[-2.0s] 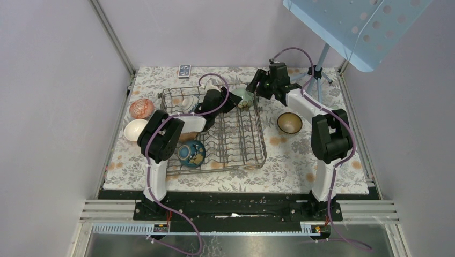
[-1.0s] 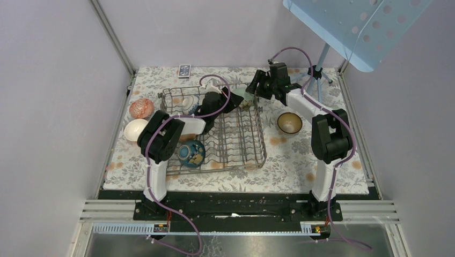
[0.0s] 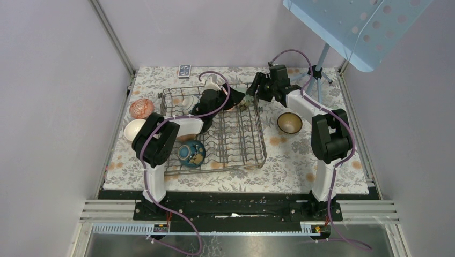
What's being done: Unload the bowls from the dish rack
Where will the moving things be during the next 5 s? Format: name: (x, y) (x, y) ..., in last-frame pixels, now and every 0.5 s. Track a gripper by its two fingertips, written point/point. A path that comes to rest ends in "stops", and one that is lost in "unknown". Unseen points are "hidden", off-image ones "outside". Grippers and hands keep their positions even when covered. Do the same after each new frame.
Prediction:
robot's left gripper: (236, 98)/(244, 94) (223, 93)/(234, 86) (227, 105)/(237, 98) (233, 104)/(241, 97) (236, 99)/(243, 94) (238, 99)/(243, 96) (240, 98)/(243, 96) stops
robot's right gripper: (247, 93)/(257, 96) (247, 90)/(258, 94) (244, 84)/(255, 88) (243, 86)/(254, 90) (243, 86)/(253, 90) (243, 86)/(253, 90) (243, 88)/(252, 92) (244, 92)/(253, 96) (247, 92)/(255, 96) (249, 93)/(258, 98) (249, 95)/(259, 100)

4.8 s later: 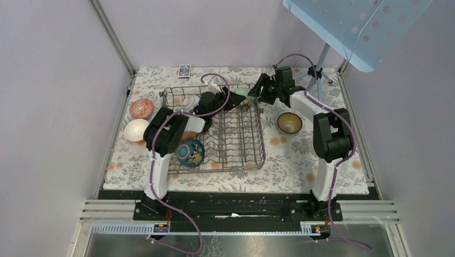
pale green bowl: (243, 97) (244, 97) (245, 96) (246, 95) (244, 88) (233, 96) (234, 118) (239, 143) (234, 152) (231, 157) (231, 159)
robot's left gripper: (242, 98)/(245, 97) (244, 97)/(245, 96) (246, 96)/(246, 96) (245, 92)/(246, 92) (243, 83)/(243, 83) (233, 92)/(234, 92) (249, 132)/(249, 133) (242, 159)/(243, 160) (232, 168)/(232, 169) (228, 172)/(228, 173) (228, 172)/(228, 173)
robot's right gripper: (249, 94)/(259, 99) (249, 96)/(259, 101) (253, 91)/(263, 98) (254, 87)/(264, 94) (258, 83)/(268, 90) (262, 103)/(272, 108) (266, 114)/(279, 115) (267, 119)/(282, 118) (247, 139)/(261, 132) (239, 150)/(249, 143) (238, 149)/(244, 144)

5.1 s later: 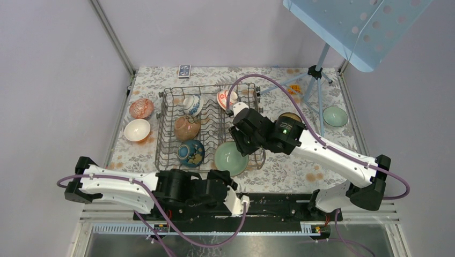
pale green bowl: (231, 159) (230, 160) (233, 158) (242, 148) (254, 137) (252, 139) (253, 138) (253, 139) (251, 140) stops
robot's left gripper: (228, 173)/(228, 174) (228, 174)/(227, 175) (229, 166)/(228, 178) (225, 143)/(237, 167) (215, 121)/(237, 122) (228, 134)/(245, 130) (234, 136)/(242, 134) (240, 138)/(240, 138) stops
robot's right gripper: (238, 148)/(243, 145) (242, 148)/(242, 148) (245, 149)/(245, 149) (256, 137)/(256, 137) (270, 132)/(270, 132) (268, 136)/(268, 136) (268, 135)/(268, 135) (267, 135)/(268, 135) (259, 135)/(270, 133) (262, 138)/(267, 137) (263, 141)/(266, 140)

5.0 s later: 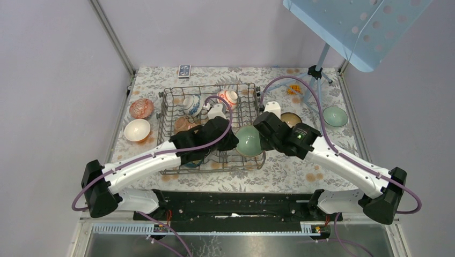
pale green bowl: (250, 141) (255, 144) (283, 137) (312, 125) (339, 102) (346, 102) (338, 107) (336, 110) stops
robot's left gripper: (237, 140)/(237, 140) (229, 141)/(246, 138) (219, 146)/(237, 142) (221, 148)/(238, 144) (219, 149)/(235, 145) (219, 150)/(236, 146) (222, 153)/(239, 149) (223, 154)/(240, 150) stops
robot's right gripper: (262, 141)/(266, 140) (270, 140)/(270, 140) (305, 142)/(305, 142) (324, 134)/(324, 134) (353, 111)/(353, 111) (354, 113)/(354, 113) (346, 117)/(346, 117) (344, 120)/(344, 120) stops

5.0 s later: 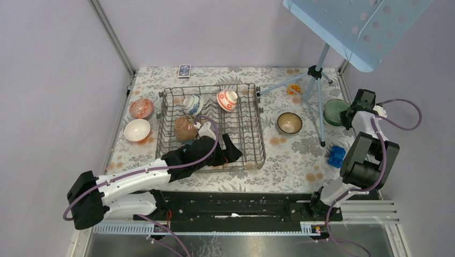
robot's left gripper: (225, 157)/(241, 153) (225, 157)/(242, 153) (226, 157)/(242, 153) (226, 157)/(242, 153) (225, 157)/(241, 154) (225, 158)/(241, 154) (226, 158)/(242, 155) (225, 158)/(241, 155) (221, 156)/(238, 153) (206, 138)/(226, 135) (177, 128)/(197, 121)
robot's right gripper: (344, 122)/(344, 122) (343, 123)/(343, 123) (343, 123)/(343, 125) (343, 121)/(345, 126) (345, 118)/(347, 123) (346, 121)/(346, 121) (344, 122)/(344, 123) (347, 110)/(350, 117) (315, 120)/(319, 127) (261, 142)/(269, 142) (234, 141)/(247, 139)

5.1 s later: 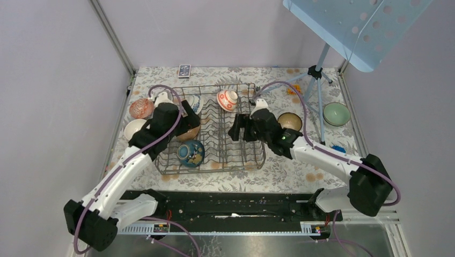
robot's left gripper: (181, 126)/(199, 118) (207, 111)/(221, 102) (205, 99)/(219, 90) (213, 109)/(225, 99) (216, 103)/(226, 93) (217, 103)/(226, 94) (216, 98)/(226, 91) (219, 99)/(227, 92) (221, 96)/(229, 91) (225, 96)/(231, 91) (228, 97)/(232, 94)
robot's right gripper: (229, 132)/(246, 131) (233, 99)/(249, 100) (230, 90)/(246, 92) (229, 93)/(240, 94) (228, 93)/(236, 95) (231, 93)/(238, 95) (234, 95)/(241, 98) (234, 96)/(240, 99) (236, 96)/(242, 99) stops

